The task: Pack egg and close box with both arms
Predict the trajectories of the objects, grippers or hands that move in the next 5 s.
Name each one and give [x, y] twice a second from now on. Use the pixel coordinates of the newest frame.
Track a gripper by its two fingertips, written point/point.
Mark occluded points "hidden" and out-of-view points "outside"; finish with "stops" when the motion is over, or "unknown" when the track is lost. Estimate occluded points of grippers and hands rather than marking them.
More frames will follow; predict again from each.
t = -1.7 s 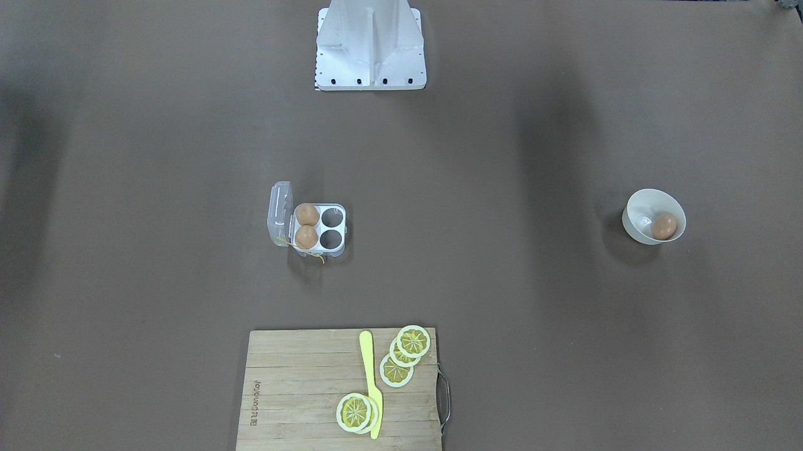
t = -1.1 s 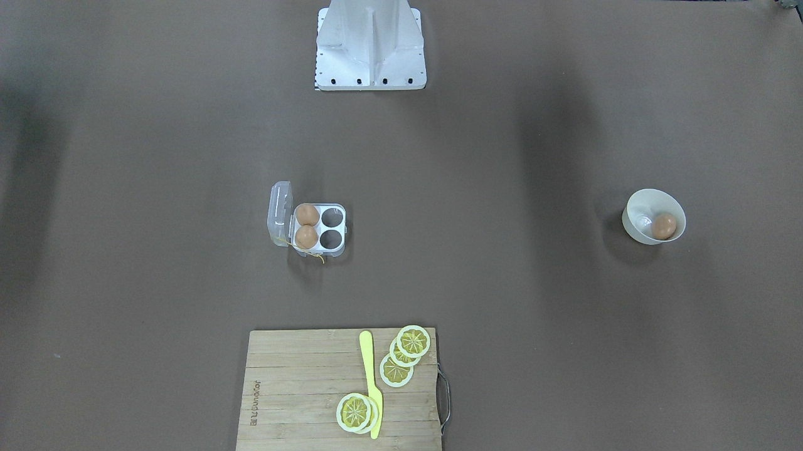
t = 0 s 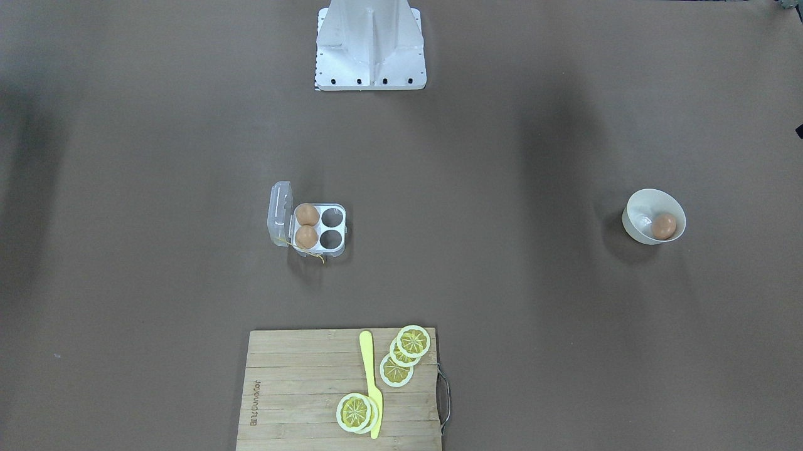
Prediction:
robot's left gripper: outside/[801, 137] outside/[802, 153] [785, 186]/[742, 187] [727, 212]/[685, 213] [696, 216]/[658, 216] [681, 216]/[644, 216] [677, 217]/[642, 216] [676, 218]/[641, 217] [675, 223]/[641, 222] stops

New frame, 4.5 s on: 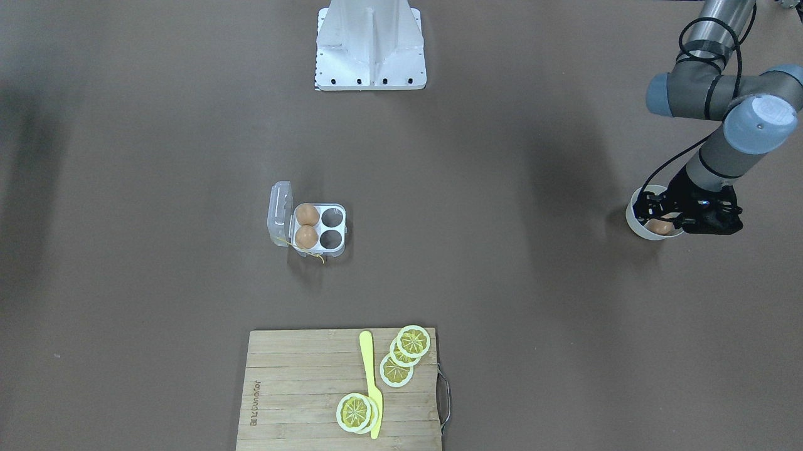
brown egg: [661, 223] [659, 223] [657, 224] [656, 224] [655, 224] [656, 223] [659, 208] [651, 203] [573, 210] [446, 208] [382, 211]
robot's left gripper: [673, 226]/[638, 225] [672, 227]/[637, 225] [670, 226]/[636, 224] [663, 227]/[638, 225] [661, 227]/[639, 225] [661, 225]/[640, 224] [667, 212]/[645, 211] [662, 201]/[639, 198] [607, 228]/[582, 224] [455, 215]/[430, 210] [391, 215]/[369, 209]

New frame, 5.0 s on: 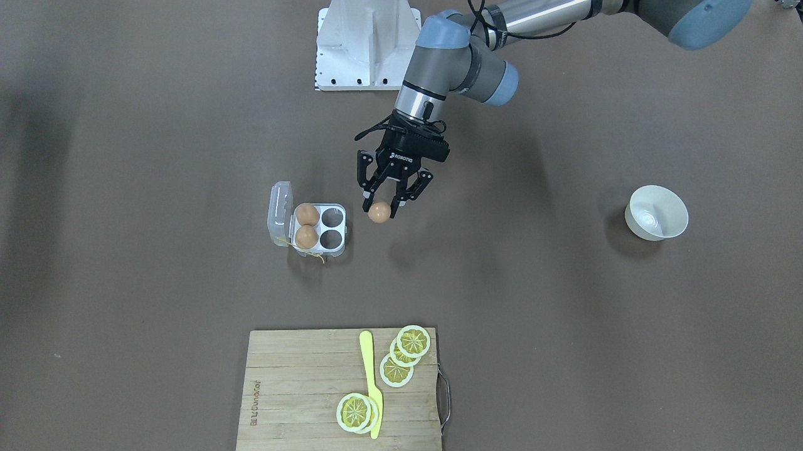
brown egg: [379, 212] [357, 214] [335, 217] stops
robot's left gripper: [388, 215]/[366, 210] [348, 218]/[326, 212] [339, 221]/[317, 216] [347, 222]/[308, 212] [350, 224]/[305, 212] [405, 248]/[359, 239] [483, 207]/[436, 203] [519, 192]/[471, 189] [528, 195]/[482, 194] [534, 199]/[488, 198] [536, 200]/[490, 200]
robot's right gripper: outside outside outside outside outside outside [74, 192]/[29, 203] [192, 197]/[175, 201] [237, 189]/[237, 189] [261, 187]/[261, 187] [283, 195]/[283, 195]

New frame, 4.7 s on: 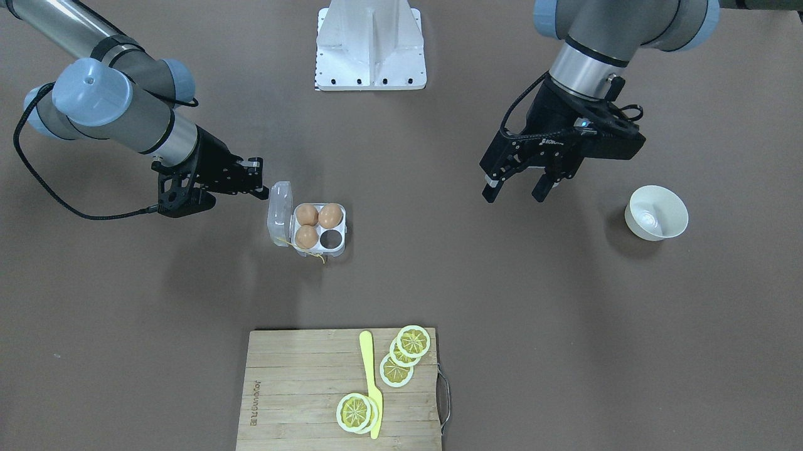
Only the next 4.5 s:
clear plastic egg box lid: [280, 213] [296, 217] [312, 221] stops
robot's left gripper: [535, 199]/[489, 199] [537, 200]/[491, 200] [539, 201]/[494, 200] [582, 200]/[538, 201] [708, 205]/[659, 206] outside/[796, 183] outside outside outside outside
robot's right gripper: [270, 190]/[270, 190] [302, 201]/[302, 201] [320, 204]/[320, 204] [284, 230]/[272, 231] [158, 263]/[112, 264] outside outside outside stops

